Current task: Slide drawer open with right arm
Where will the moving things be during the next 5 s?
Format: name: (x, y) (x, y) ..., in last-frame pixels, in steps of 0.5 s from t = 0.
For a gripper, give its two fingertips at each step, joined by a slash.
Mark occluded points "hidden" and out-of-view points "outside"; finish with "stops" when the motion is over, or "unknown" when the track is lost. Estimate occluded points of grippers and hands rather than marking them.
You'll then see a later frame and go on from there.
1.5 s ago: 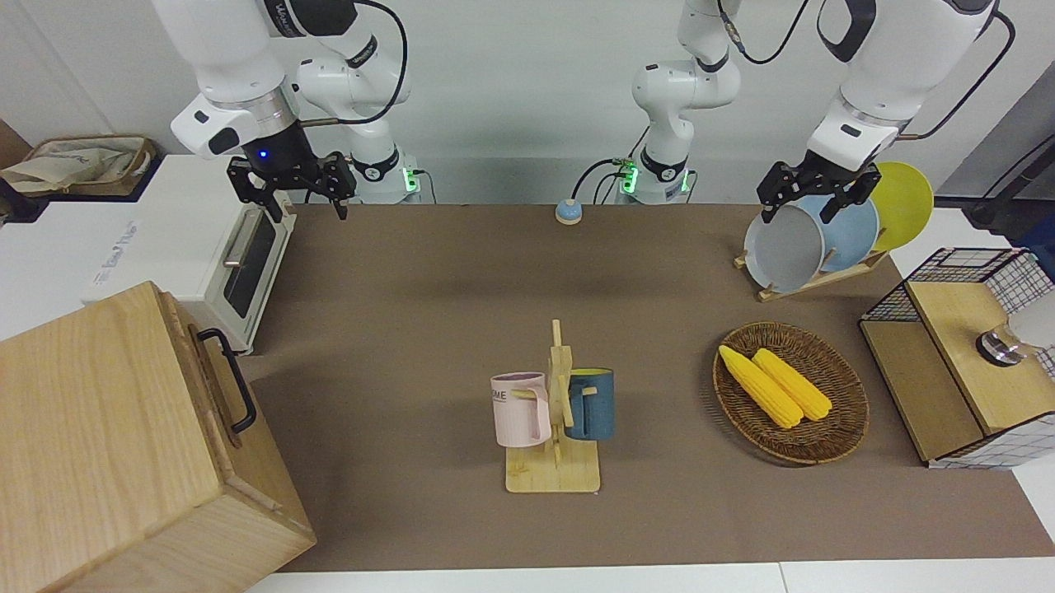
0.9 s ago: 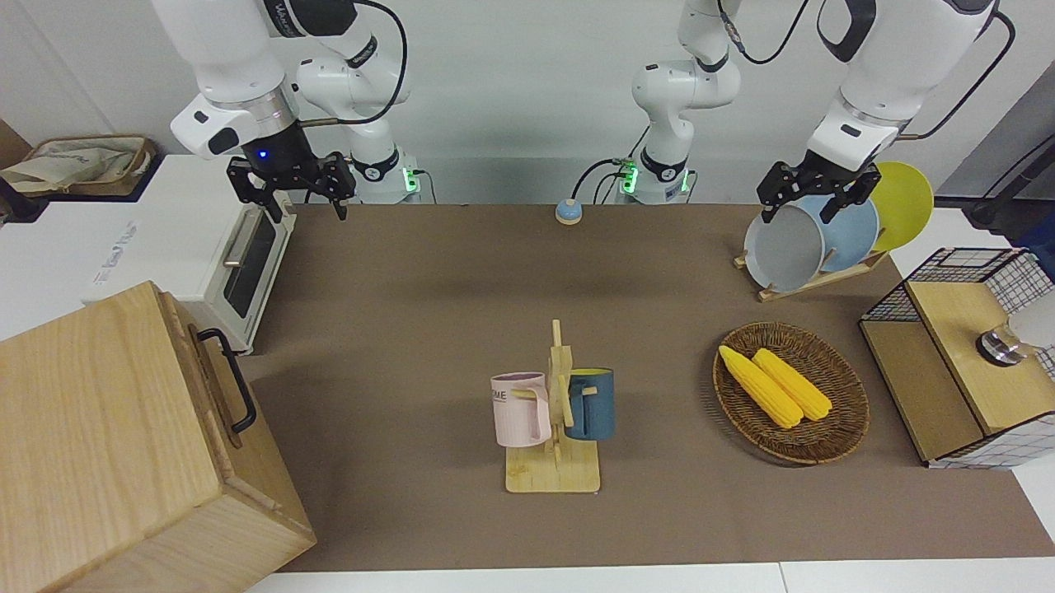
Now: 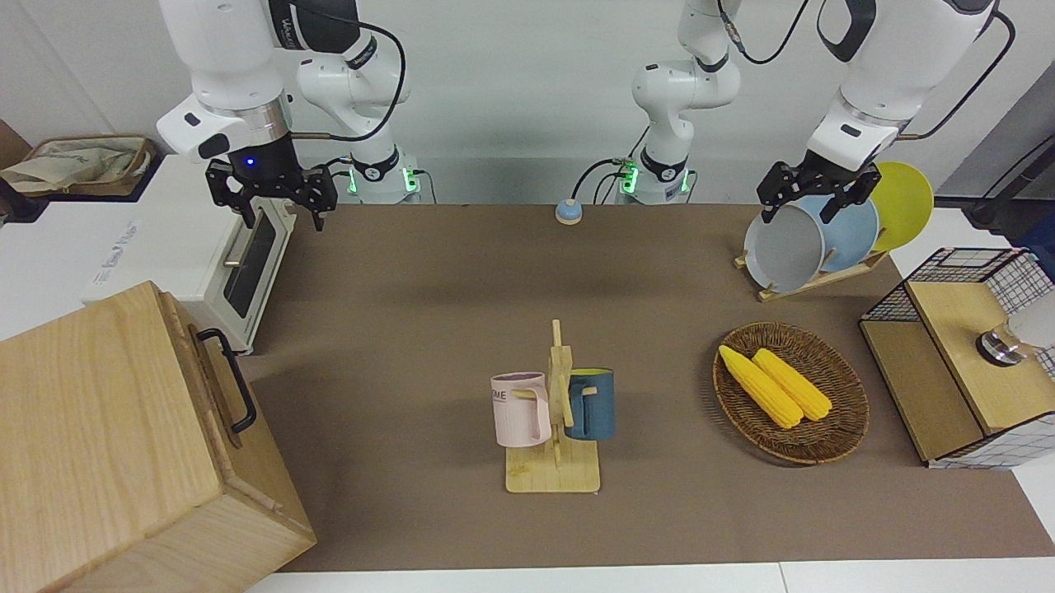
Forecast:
robot's right gripper: (255, 224)/(319, 227) (242, 227)/(309, 235) (230, 231)/(298, 247) (248, 247)/(305, 268) (249, 265)/(294, 289) (260, 302)/(293, 328) (243, 324)/(274, 355) (229, 348)/(259, 378) (222, 361)/(251, 390) (209, 365)/(236, 391) (215, 383)/(221, 389)

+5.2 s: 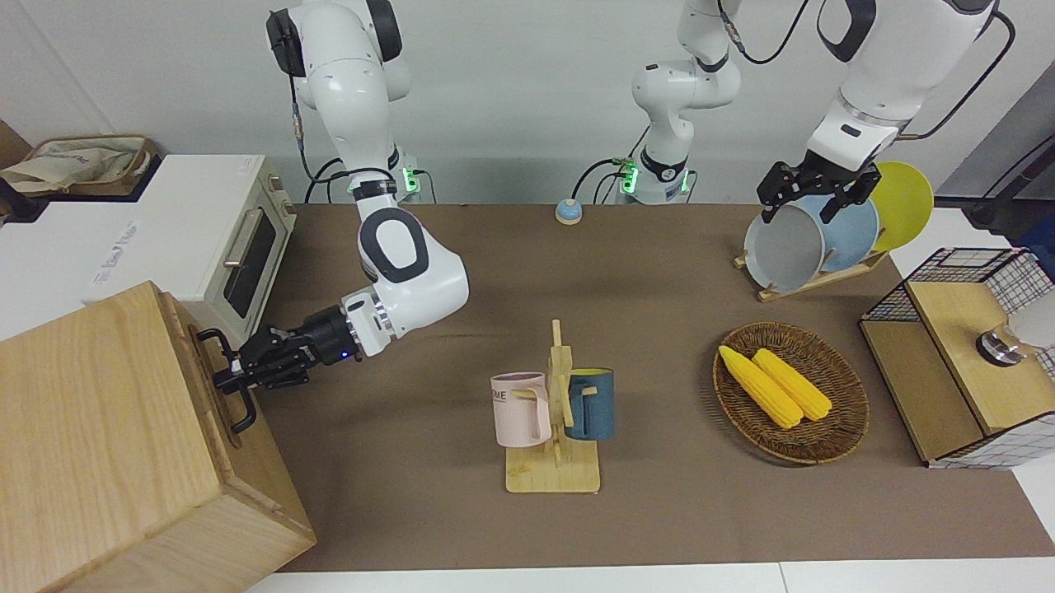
wooden drawer with black handle: (140, 437) (146, 433) (189, 413) (234, 392) (259, 380) (282, 369) (302, 359) stops
small green packet: hidden hidden hidden (287, 348) (309, 337) (333, 325) (354, 315) stops
robot's right gripper: (215, 383)/(221, 389) (220, 381)/(226, 387) (260, 363)/(266, 368) (325, 332)/(330, 337) (355, 320)/(359, 324) (381, 308)/(384, 313) (400, 298)/(403, 303) (404, 295)/(407, 303) (419, 277)/(427, 302) (424, 273)/(435, 301) (442, 257)/(469, 282)

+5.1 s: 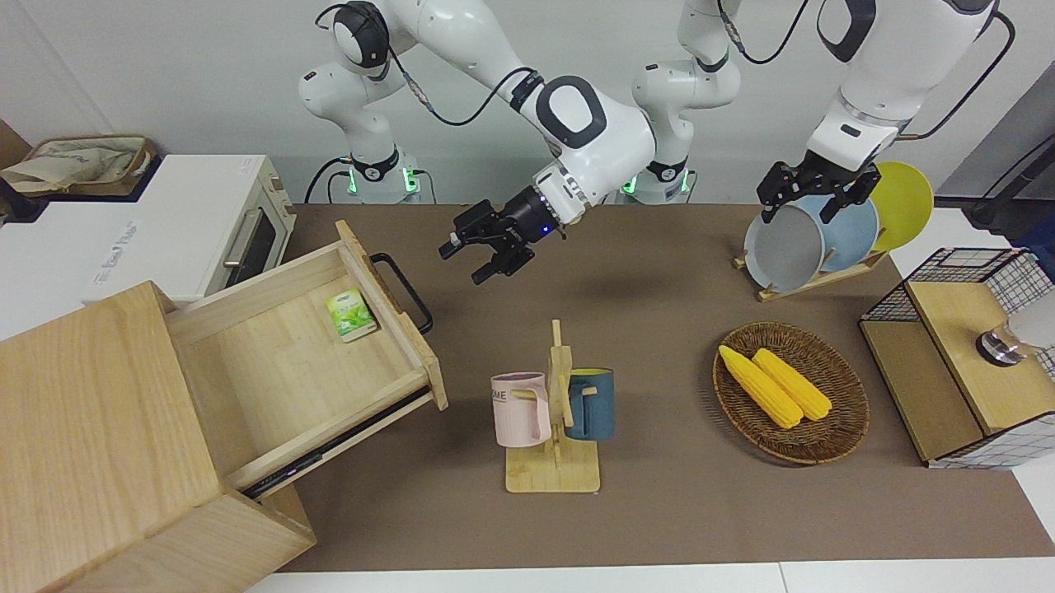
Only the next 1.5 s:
robot's right gripper: (443, 255)/(473, 279) (422, 242)/(473, 258) (372, 210)/(434, 220) (310, 192)/(374, 197)

